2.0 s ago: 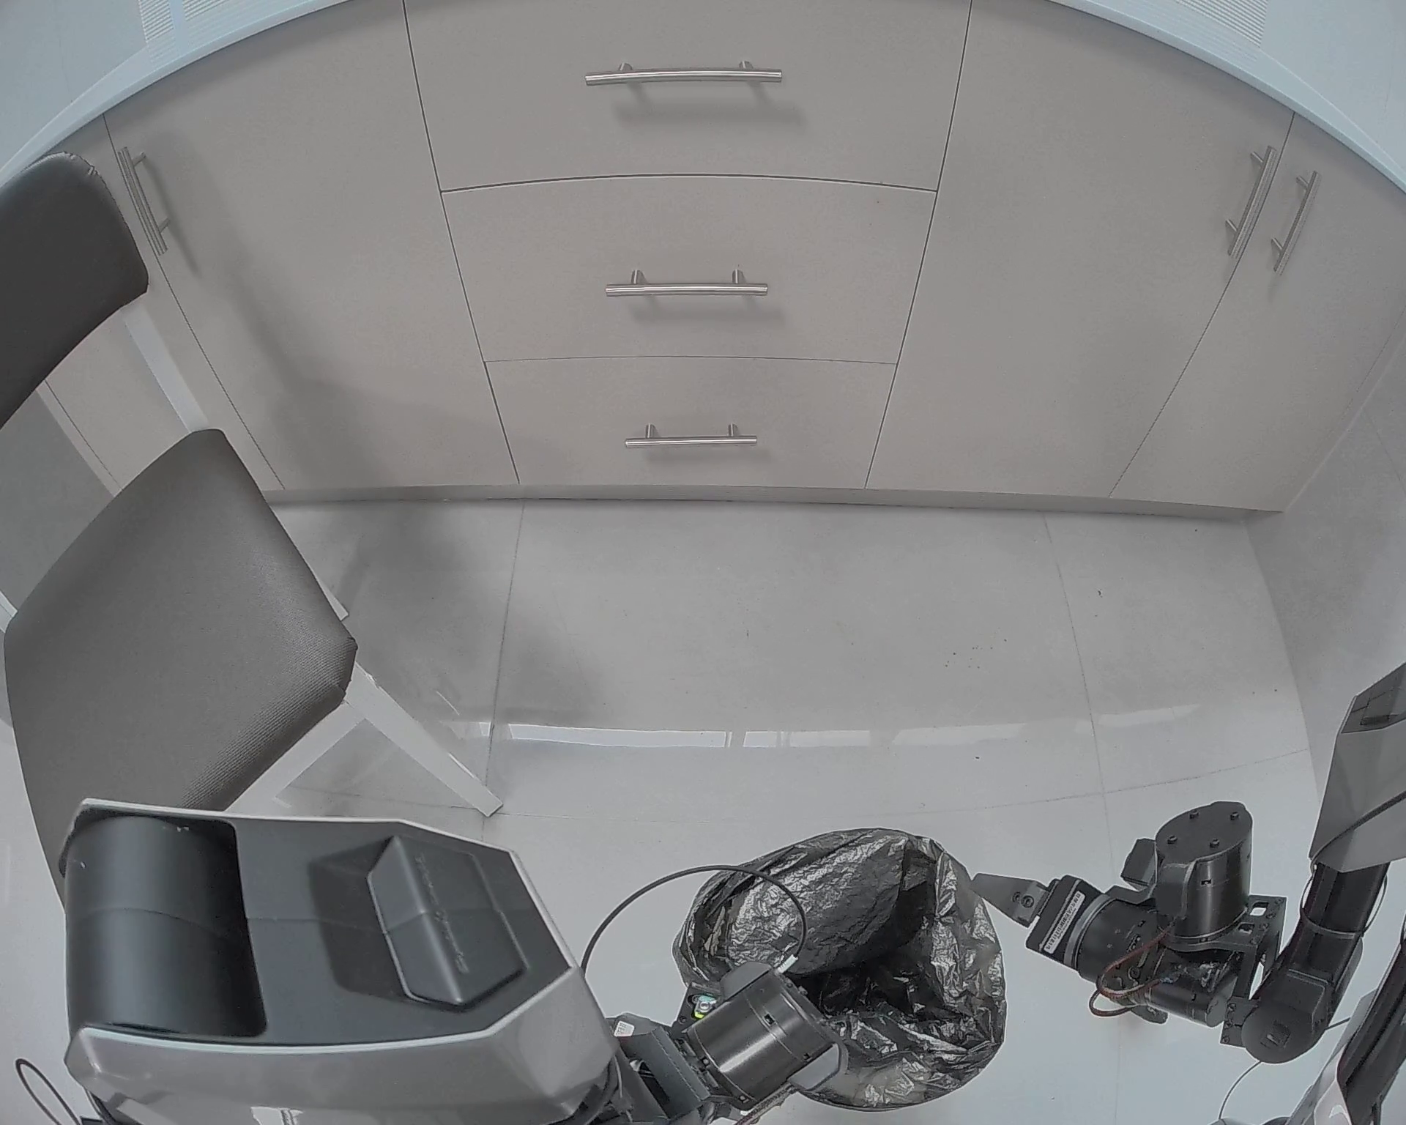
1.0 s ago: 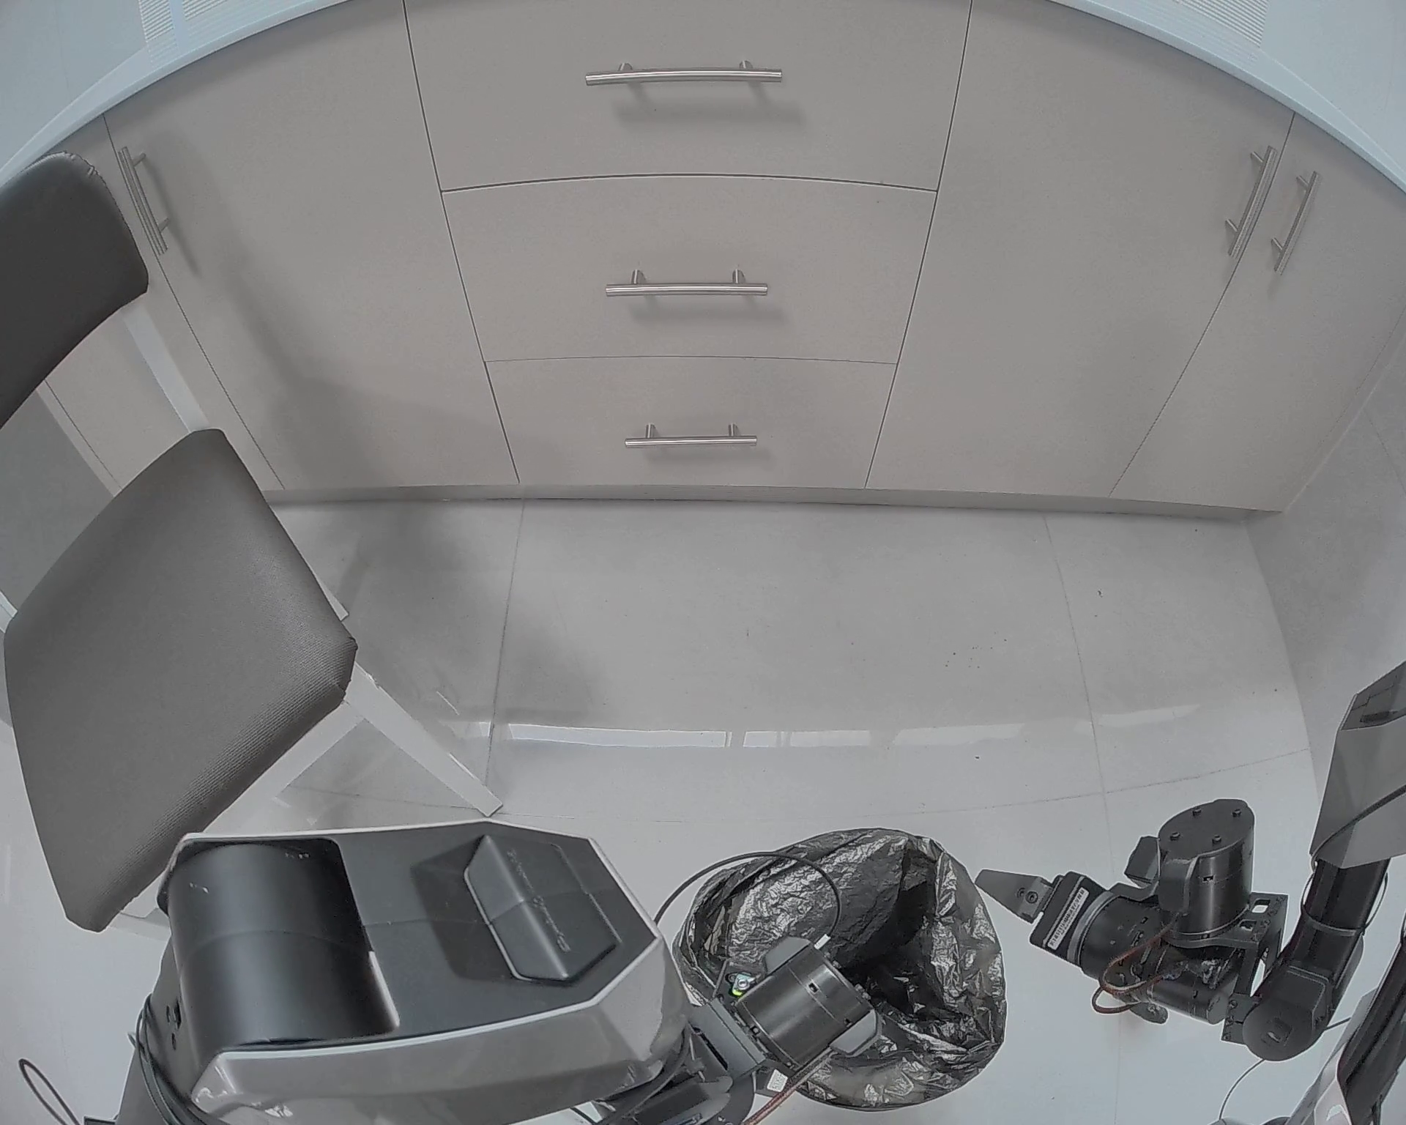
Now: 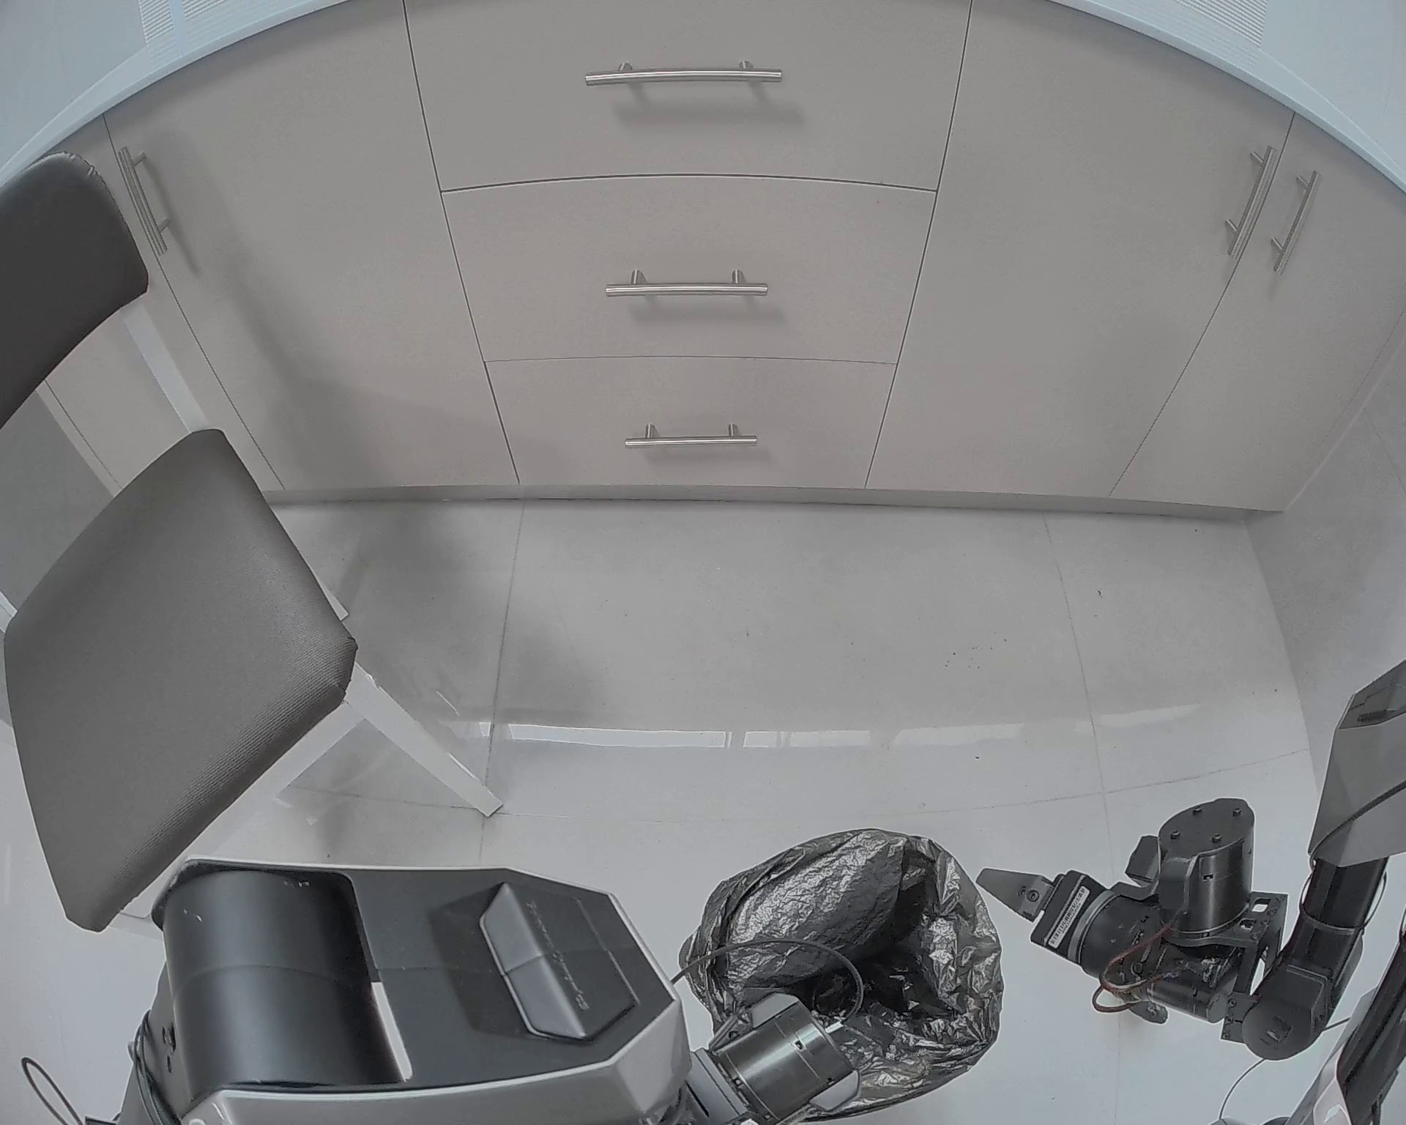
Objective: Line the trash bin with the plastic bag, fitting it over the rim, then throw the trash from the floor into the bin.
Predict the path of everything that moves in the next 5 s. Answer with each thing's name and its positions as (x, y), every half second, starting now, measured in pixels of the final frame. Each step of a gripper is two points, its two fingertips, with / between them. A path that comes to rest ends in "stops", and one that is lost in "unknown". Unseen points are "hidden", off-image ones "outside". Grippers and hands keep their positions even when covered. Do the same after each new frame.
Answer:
robot's left gripper: (648, 1041)/(743, 1105) (706, 1034)/(809, 1089) (716, 1033)/(831, 1071) (729, 1014)/(851, 1032) (748, 1019)/(872, 1038) (717, 985)/(845, 996) (685, 921)/(814, 915) (657, 885)/(779, 868) (652, 889)/(772, 872) stops
robot's right gripper: (986, 878)/(1056, 919) (982, 879)/(1052, 919) (982, 879)/(1053, 918) (978, 881)/(1049, 920) (976, 889)/(1047, 926) (944, 894)/(1027, 907) (863, 907)/(958, 904) (782, 851)/(883, 852) (756, 881)/(856, 878) (755, 892)/(852, 889) (767, 877)/(869, 871)

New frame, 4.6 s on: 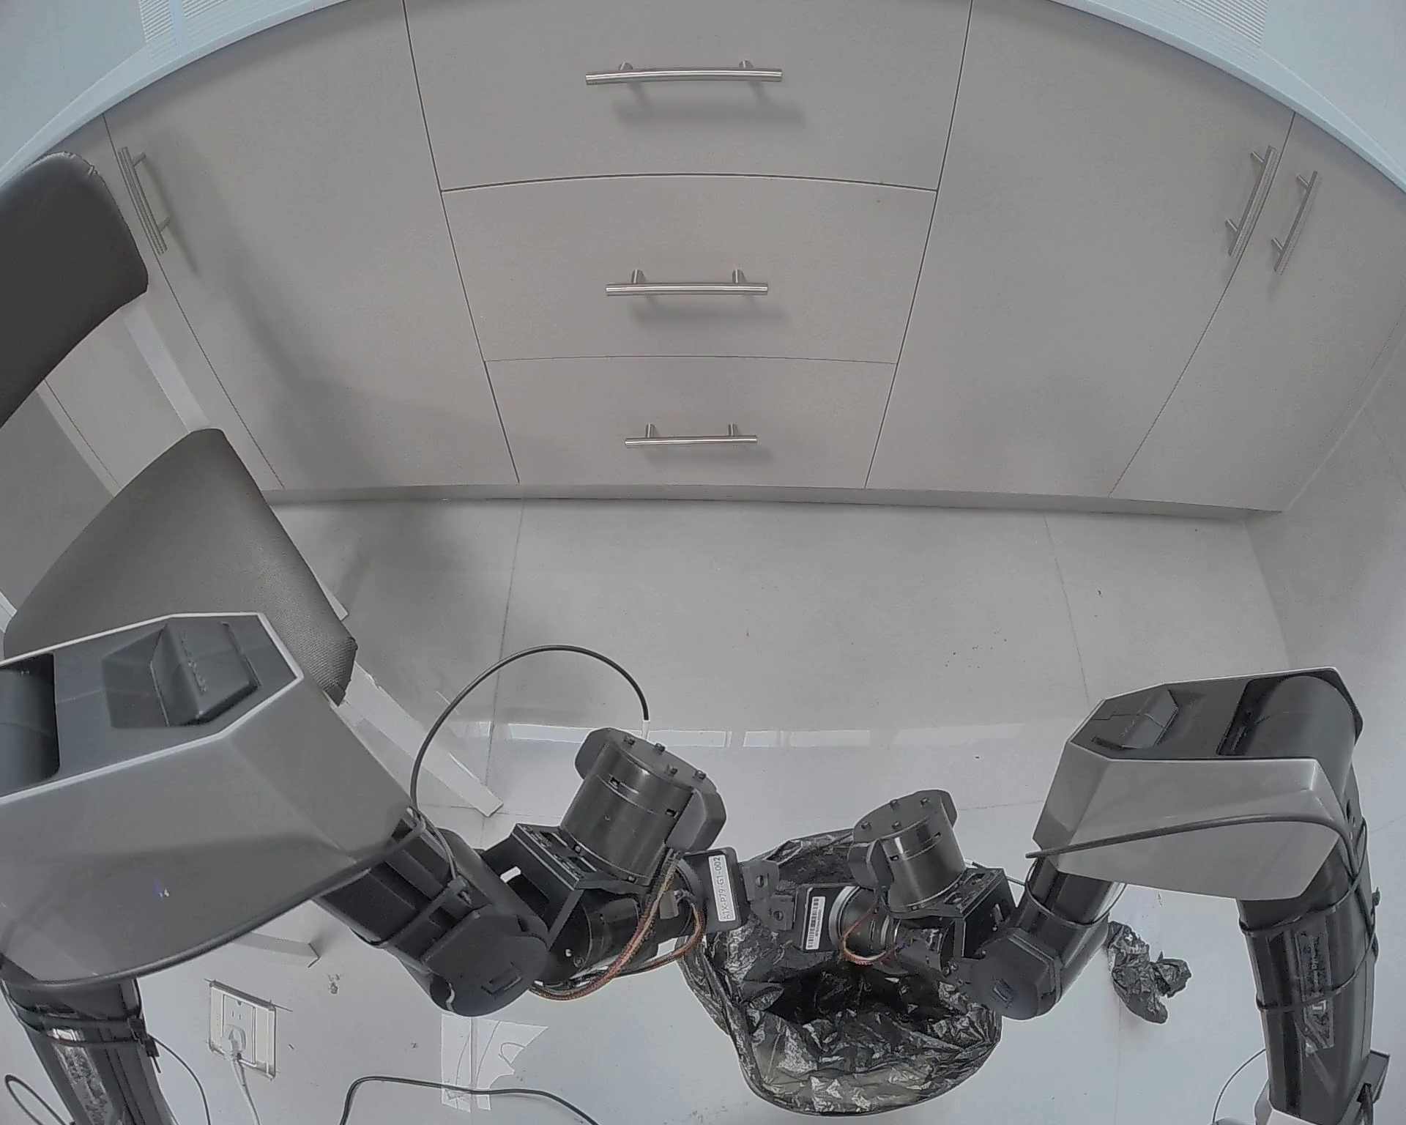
robot's right gripper: (756, 893)/(853, 890) (778, 872)/(882, 861) (793, 816)/(893, 760) (768, 851)/(863, 790) (769, 861)/(864, 800) (759, 846)/(853, 790) (760, 839)/(851, 787) (760, 818)/(852, 768) (816, 873)/(912, 817) (873, 900)/(968, 844) (886, 894)/(978, 846)

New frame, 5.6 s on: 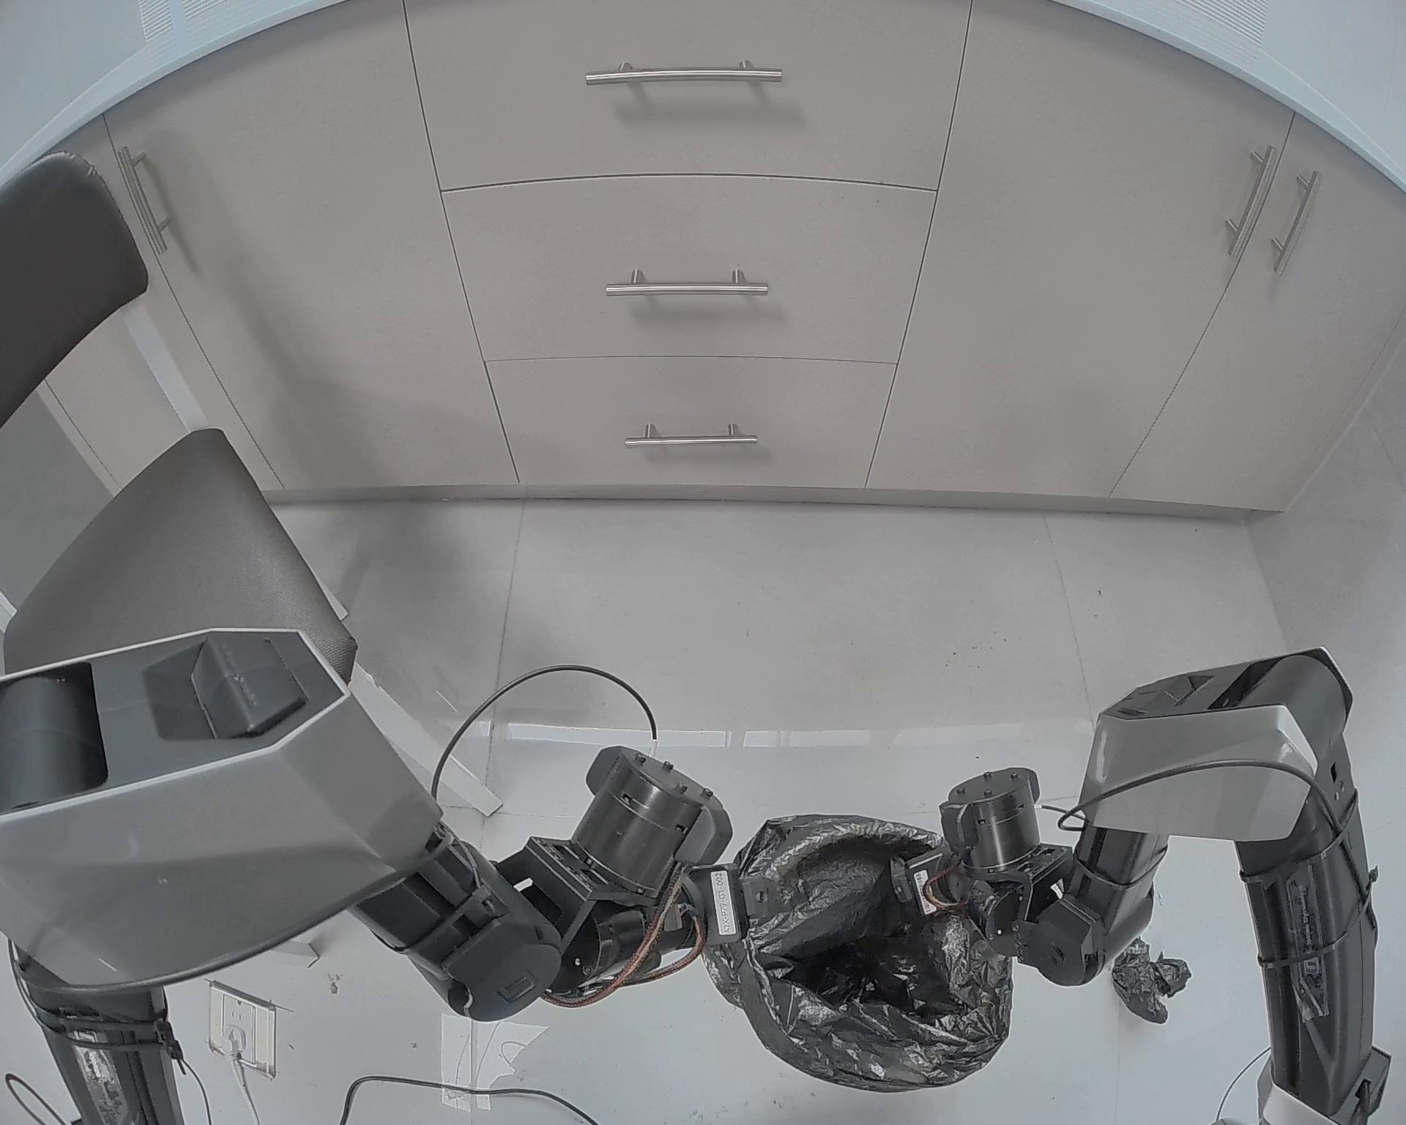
trash bin lined with black plastic bag: (859, 951) (873, 915) (896, 872) (880, 891) (877, 894) (877, 895) (877, 896) stops
robot's left gripper: (650, 907)/(768, 893) (649, 908)/(768, 894) (664, 881)/(787, 869) (734, 922)/(870, 933) (744, 965)/(868, 989) (731, 952)/(850, 975) (712, 953)/(828, 979) (714, 961)/(825, 999) (715, 974)/(818, 1024) (709, 996)/(802, 1058) (704, 991)/(793, 1057)
robot's right gripper: (901, 852)/(993, 812) (916, 812)/(1009, 781) (920, 768)/(1016, 745) (936, 808)/(1037, 780) (985, 790)/(1090, 774) (990, 810)/(1093, 794) (990, 816)/(1093, 800) (986, 827)/(1088, 810) (980, 836)/(1080, 821) stops

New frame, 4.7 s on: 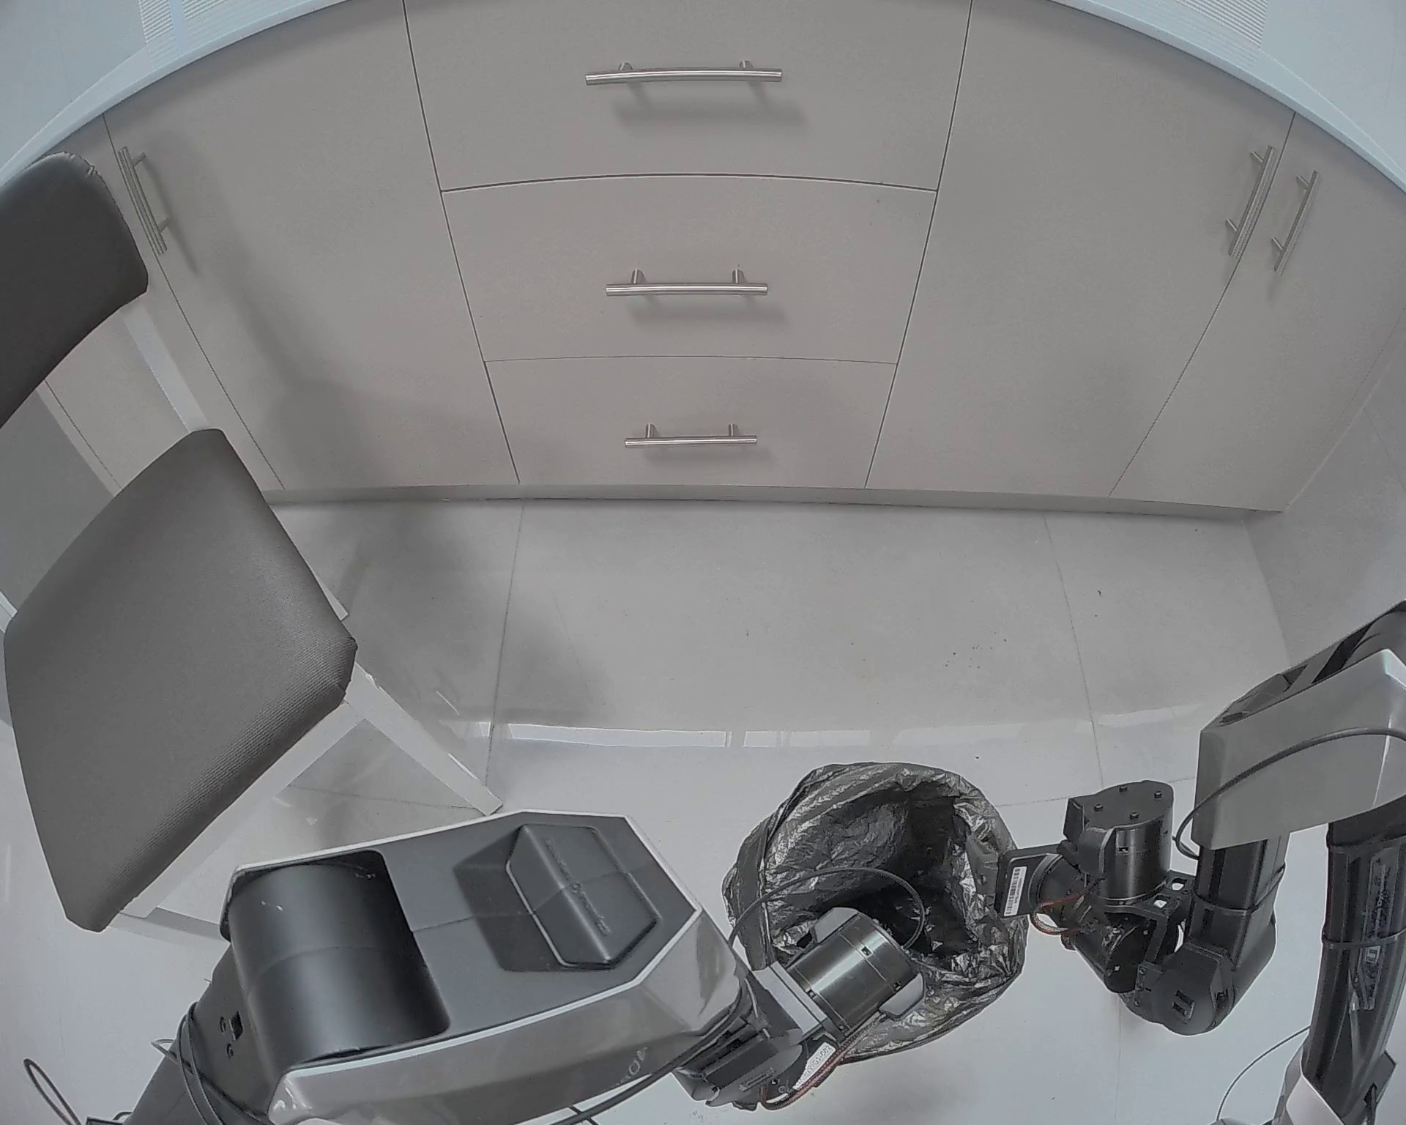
robot's left gripper: (711, 992)/(804, 1054) (669, 991)/(755, 1062) (672, 983)/(765, 1048) (686, 991)/(795, 1052) (722, 943)/(839, 976) (702, 927)/(814, 954) (684, 930)/(794, 960) (676, 930)/(788, 960) (661, 937)/(774, 968) (652, 935)/(764, 966) (643, 926)/(756, 955)

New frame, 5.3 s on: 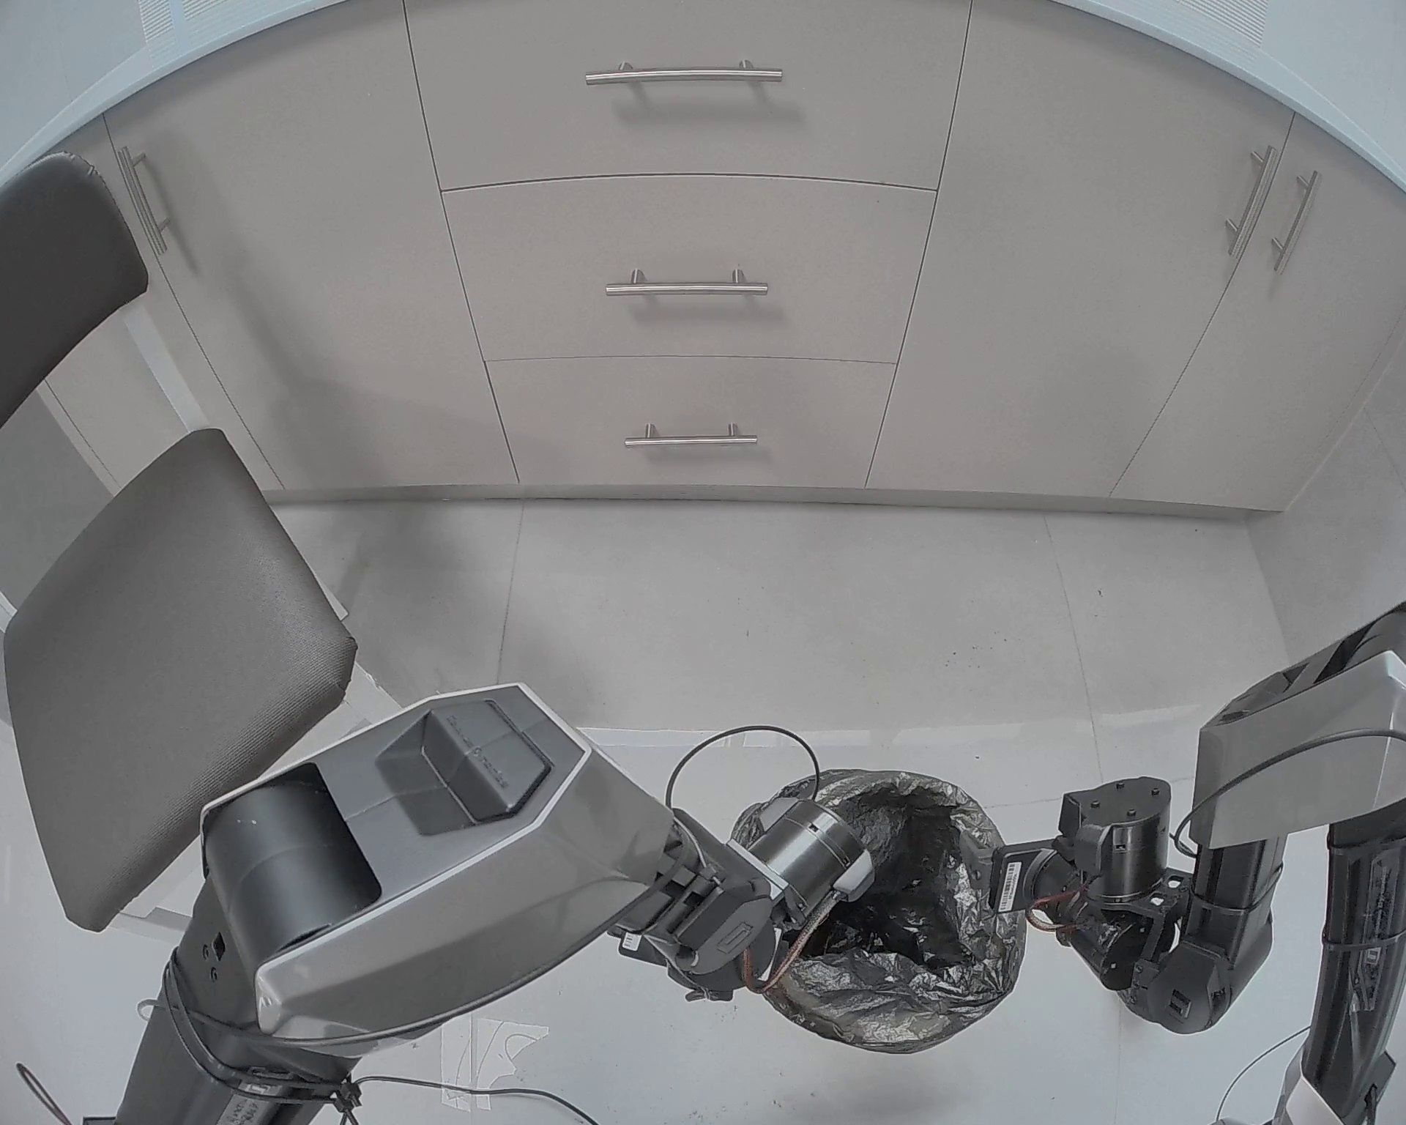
robot's left gripper: (636, 928)/(747, 957) (629, 933)/(739, 961) (630, 938)/(741, 964) (684, 948)/(820, 964) (569, 782)/(752, 774) (122, 641)/(229, 608) outside/(1, 763) outside/(21, 896) (3, 951)/(88, 960) (13, 960)/(97, 968) (13, 960)/(97, 968)
robot's right gripper: (971, 833)/(1071, 820) (967, 834)/(1067, 821) (973, 857)/(1072, 841) (985, 893)/(1081, 878) (1041, 881)/(1135, 869) (1170, 790)/(1252, 789) (1177, 683)/(1251, 693) (1147, 620)/(1216, 632) (1091, 764)/(1155, 767) (1073, 832)/(1136, 832) (1075, 887)/(1140, 878)

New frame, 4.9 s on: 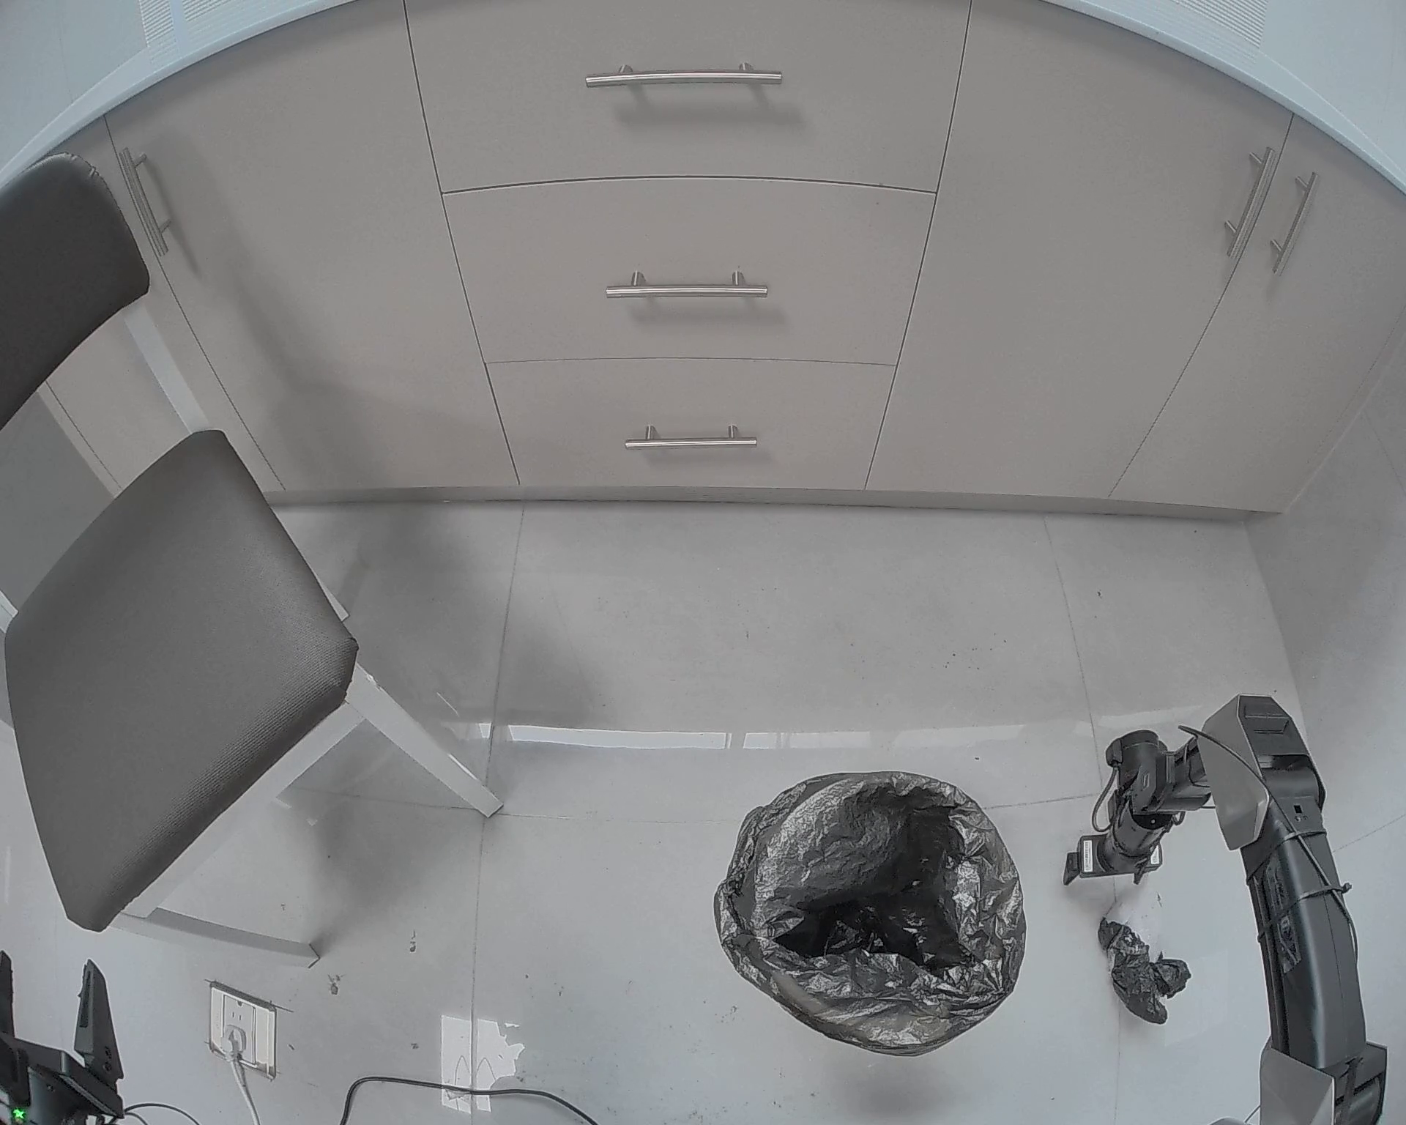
crumpled black and white trash: (1142, 960) (1142, 960) (1141, 962) (1138, 967) (1172, 935) (1207, 902) (1241, 870) (1218, 865) (1196, 859) (1127, 869) (1011, 855)
robot's left gripper: (13, 960)/(97, 968) (13, 960)/(97, 968) (13, 960)/(97, 968) (13, 960)/(97, 968) (13, 959)/(97, 968) (19, 959)/(102, 970) (35, 956)/(122, 979) (38, 953)/(114, 966) (51, 944)/(139, 978) (31, 946)/(110, 958) (41, 947)/(121, 965)
robot's right gripper: (1074, 877)/(1139, 871) (1095, 891)/(1160, 878) (1099, 919)/(1164, 901) (1110, 923)/(1159, 909) (1136, 938)/(1140, 936) (1170, 955)/(1175, 953) (1226, 808)/(1231, 806) (1204, 760)/(1210, 757) (1167, 766)/(1173, 761) (1092, 793)/(1099, 788) (950, 763)/(957, 759)

